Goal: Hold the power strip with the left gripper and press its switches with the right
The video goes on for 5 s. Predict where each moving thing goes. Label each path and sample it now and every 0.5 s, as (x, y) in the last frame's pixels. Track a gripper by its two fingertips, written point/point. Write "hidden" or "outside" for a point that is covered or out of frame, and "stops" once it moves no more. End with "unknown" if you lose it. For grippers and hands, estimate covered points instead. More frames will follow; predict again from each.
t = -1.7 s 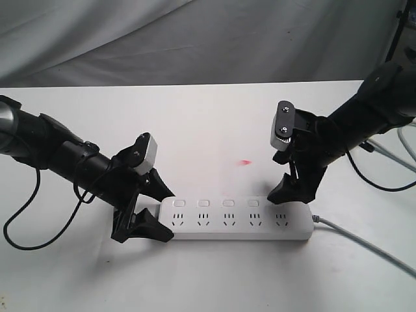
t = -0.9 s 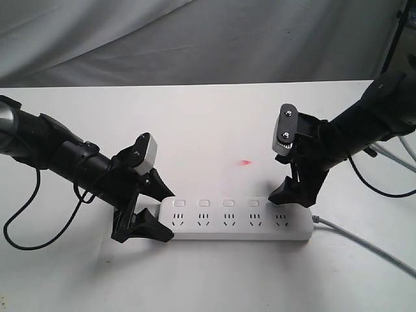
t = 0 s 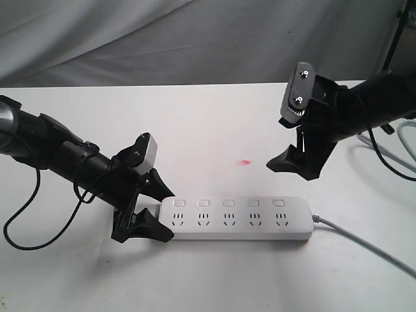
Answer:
right gripper: (266, 164)/(268, 167) (264, 147)/(266, 150) (265, 131)/(266, 135) (264, 116)/(265, 121) (273, 68)/(274, 73) (283, 26)/(284, 31) outside outside outside outside outside

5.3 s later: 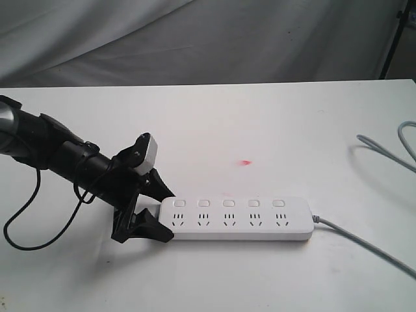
left gripper: (175, 198)/(173, 236) (175, 198)/(173, 236) (175, 198)/(173, 236) (175, 198)/(173, 236) (175, 198)/(173, 236) (175, 198)/(173, 236) (175, 198)/(173, 236) (178, 200)/(171, 245) (173, 168)/(171, 216) (170, 154)/(171, 169) (171, 161)/(171, 166)

